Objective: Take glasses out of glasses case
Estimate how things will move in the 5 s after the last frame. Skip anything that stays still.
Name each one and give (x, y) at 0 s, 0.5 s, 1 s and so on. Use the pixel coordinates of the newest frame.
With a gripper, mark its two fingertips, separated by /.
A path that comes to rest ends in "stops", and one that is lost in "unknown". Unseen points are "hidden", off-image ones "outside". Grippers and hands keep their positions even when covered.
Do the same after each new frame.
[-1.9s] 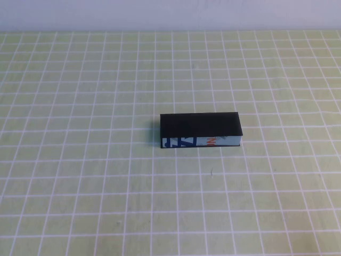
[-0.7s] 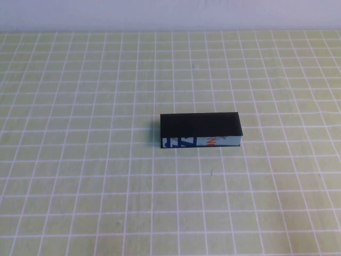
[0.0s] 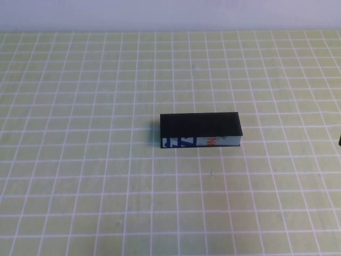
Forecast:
robot's left gripper: outside outside outside outside (87, 132)/(87, 132) (149, 80)/(149, 80) (180, 80)/(180, 80) (186, 102)/(186, 102) (187, 101)/(187, 101) (188, 110)/(188, 110) (188, 111)/(188, 111)
robot's right gripper: outside (327, 127)/(327, 127) (327, 127)/(327, 127) (325, 129)/(325, 129) (319, 145)/(319, 145) (282, 136)/(282, 136) (224, 145)/(224, 145) (215, 144)/(216, 142) (209, 143)/(213, 136) (206, 138)/(213, 126) (208, 144)/(215, 129)

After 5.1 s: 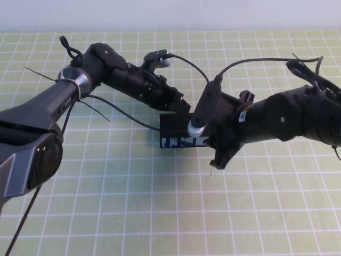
black glasses case with printed side: (200, 130) (200, 130) (200, 129) (199, 128) (198, 127) (197, 125) (196, 122) (196, 121) (196, 121) (196, 122) (197, 124)
robot's left gripper: (188, 111)/(188, 111) (189, 111)/(189, 111) (189, 112)/(189, 112) (189, 112)/(189, 112) (189, 113)/(189, 113) (188, 112)/(188, 112) (151, 42)/(151, 42) (153, 72)/(153, 72) (160, 118)/(160, 118) (164, 113)/(164, 113) (165, 117)/(165, 117)
robot's right gripper: (206, 142)/(213, 128) (204, 140)/(209, 125) (202, 139)/(206, 124) (202, 134)/(204, 127) (202, 125)/(203, 122) (200, 113)/(200, 112) stops

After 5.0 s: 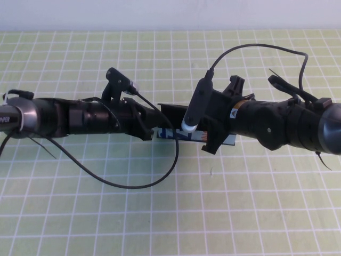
black glasses case with printed side: (197, 124) (197, 123) (198, 116) (199, 113) (200, 111) (200, 110) (199, 110) (198, 109) (198, 110) (198, 111) (198, 113)
robot's left gripper: (165, 117)/(165, 117) (166, 119)/(166, 119) (167, 122)/(167, 122) (167, 123)/(167, 123) stops
robot's right gripper: (200, 112)/(201, 112) (197, 108)/(204, 98) (207, 97)/(218, 87) (212, 90)/(225, 80) (218, 88)/(236, 78) (211, 97)/(216, 94) (202, 96)/(203, 96) (209, 99)/(209, 99) (193, 100)/(193, 100) (206, 90)/(206, 90) (204, 108)/(204, 108)

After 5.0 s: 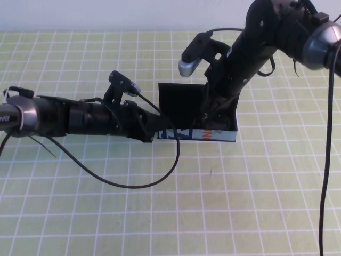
robot's right gripper: (204, 108)/(204, 108) (197, 104)/(197, 104) (195, 91)/(195, 90) (197, 92)/(199, 88) (197, 97)/(198, 96) (190, 104)/(190, 102) (195, 105)/(196, 101) (194, 113)/(194, 104) (196, 123)/(197, 111) (195, 124)/(196, 112) (195, 121)/(196, 108)

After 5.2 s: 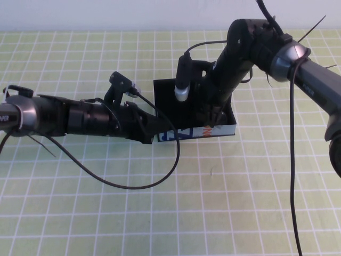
black-framed glasses: (199, 119) (199, 119) (199, 118) (199, 116) (199, 113) (200, 104) (209, 90) (247, 92) (284, 93) (282, 131) (273, 154)
robot's right gripper: (195, 121)/(197, 109) (197, 122)/(198, 112) (198, 120)/(198, 114) (196, 117)/(196, 115) (196, 117)/(197, 116) (196, 103)/(197, 103) (203, 82)/(203, 82) (219, 75)/(220, 74) (281, 88)/(282, 88) (278, 142)/(279, 142) (270, 153)/(271, 153)

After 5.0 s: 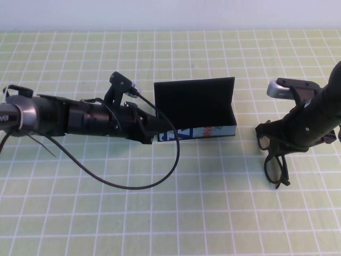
robot's left gripper: (168, 128)/(168, 128) (168, 129)/(168, 129) (167, 122)/(167, 122) (157, 80)/(157, 80) (112, 70)/(112, 70) outside outside (2, 211)/(2, 211) stops
robot's right gripper: (270, 153)/(271, 153) (269, 157)/(280, 157) (274, 146)/(287, 146) (320, 133)/(321, 133) outside outside outside outside outside outside outside

